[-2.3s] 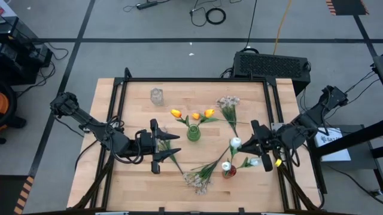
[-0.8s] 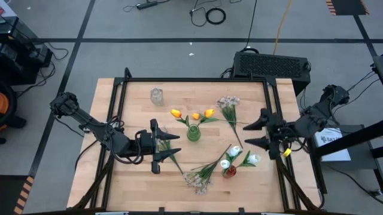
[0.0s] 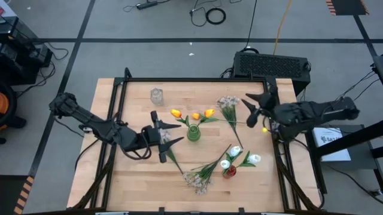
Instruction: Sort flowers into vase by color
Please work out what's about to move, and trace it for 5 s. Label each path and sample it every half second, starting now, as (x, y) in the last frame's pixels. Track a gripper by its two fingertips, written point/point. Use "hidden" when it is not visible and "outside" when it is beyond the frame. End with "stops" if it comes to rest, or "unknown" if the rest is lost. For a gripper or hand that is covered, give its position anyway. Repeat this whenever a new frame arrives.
yellow tulip: (214, 119) (214, 119) (214, 119) (214, 119) (213, 111) (213, 103) (222, 80) (230, 82) (230, 92) (226, 96) (221, 99)
robot's left gripper: (182, 126)/(184, 137) (173, 123)/(175, 134) (167, 124)/(168, 135) (167, 124)/(168, 135) (167, 124)/(168, 135) (167, 124)/(168, 135) (168, 123)/(169, 134) (172, 125)/(174, 136) (186, 120)/(189, 131) (188, 98)/(191, 110) (207, 97)/(210, 110)
robot's right gripper: (242, 100)/(245, 95) (230, 101)/(232, 98) (220, 115)/(221, 109) (219, 121)/(220, 115) (220, 121)/(221, 118) (216, 114)/(216, 114) (225, 84)/(225, 84) (229, 91)/(229, 91) (227, 100)/(227, 100) (220, 103)/(220, 103) (218, 105)/(218, 105)

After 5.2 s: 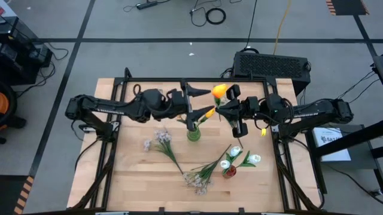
yellow tulip: (218, 100) (215, 100) (211, 99) (211, 100) (212, 103) (193, 115) (198, 124) (200, 130) (200, 133) (200, 136) (200, 137)
robot's left gripper: (211, 92)/(214, 107) (214, 100)/(214, 115) (214, 100)/(214, 110) (214, 102)/(215, 108) (215, 110)/(215, 110) (199, 119)/(199, 119) (197, 127)/(197, 128) (197, 131)/(197, 131) (195, 131)/(195, 132) (198, 133)/(198, 133) (198, 132)/(198, 133)
robot's right gripper: (216, 108)/(216, 108) (214, 109)/(214, 109) (212, 108)/(212, 107) (212, 108)/(212, 108) (212, 111)/(212, 109) (223, 120)/(219, 109) (220, 108)/(221, 97) stops

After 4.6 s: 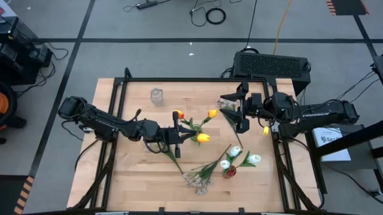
yellow tulip: (200, 137) (200, 137) (202, 137) (203, 138) (205, 136) (207, 136) (211, 137) (212, 137) (214, 139) (215, 137) (215, 136)
yellow tulip: (185, 121) (186, 121) (188, 122) (190, 122) (192, 121) (199, 122) (202, 124) stops
yellow tulip: (207, 119) (210, 120) (212, 121) (209, 136) (215, 122) (220, 124) stops
green glass vase: (196, 133) (199, 133) (201, 134) (206, 136) (208, 134) stops
robot's left gripper: (198, 133)/(198, 133) (198, 132)/(198, 132) (199, 132)/(199, 133) (202, 133)/(202, 134) (204, 132)/(204, 132) (206, 132)/(206, 132) (213, 134)/(213, 135) (212, 134)/(212, 135) (212, 132)/(212, 141) (206, 136)/(206, 145) (196, 142)/(196, 151)

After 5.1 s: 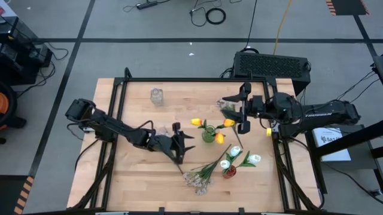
robot's left gripper: (195, 138)/(195, 146) (196, 128)/(199, 140) (205, 129)/(206, 143) (208, 125)/(210, 138) (209, 125)/(210, 136) (209, 128)/(210, 135) (209, 126)/(210, 137) (210, 125)/(212, 137) (213, 127)/(215, 139) stops

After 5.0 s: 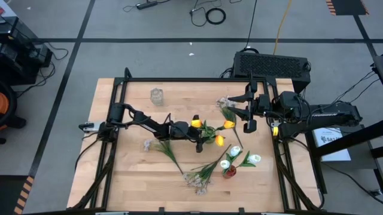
yellow tulip: (215, 138) (211, 128) (205, 123) (203, 123) (203, 123) (201, 122) (200, 121) stops
yellow tulip: (201, 127) (200, 124) (197, 124) (195, 123) (195, 123) (192, 122) (190, 120) stops
yellow tulip: (221, 128) (215, 120) (209, 115) (208, 115) (207, 115) (206, 114) stops
green glass vase: (209, 135) (203, 130) (198, 127) (196, 127) stops
robot's left gripper: (213, 130)/(214, 137) (208, 123)/(210, 131) (202, 120)/(203, 126) (200, 119)/(202, 126) (200, 119)/(202, 126) (197, 118)/(199, 128) (196, 117)/(199, 128) (193, 117)/(196, 127) (179, 118)/(181, 129) (165, 139)/(167, 150) (169, 158)/(174, 164)
robot's right gripper: (228, 107)/(228, 99) (227, 107)/(228, 99) (227, 107)/(228, 99) (227, 107)/(228, 99) (227, 107)/(228, 99) (227, 107)/(228, 99) (227, 107)/(228, 99) (227, 107)/(228, 99) (227, 107)/(228, 99) (228, 101)/(229, 94) (232, 95)/(234, 87)

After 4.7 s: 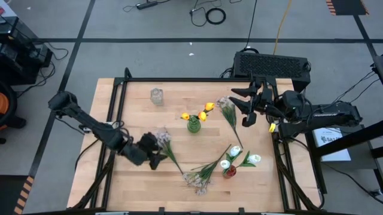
pale baby's breath sprig: (164, 147) (164, 147) (164, 147) (162, 146) (155, 144) (154, 144) (154, 144) (155, 143) (162, 141) (167, 140) (167, 141)
robot's left gripper: (163, 148)/(168, 156) (171, 159)/(176, 167) (172, 161)/(177, 168) (164, 151)/(171, 158) (155, 149)/(161, 157) (161, 156)/(168, 161) (157, 158)/(166, 159) (154, 150)/(164, 152) (157, 148)/(161, 150) (160, 148)/(162, 151) (157, 147)/(161, 153)

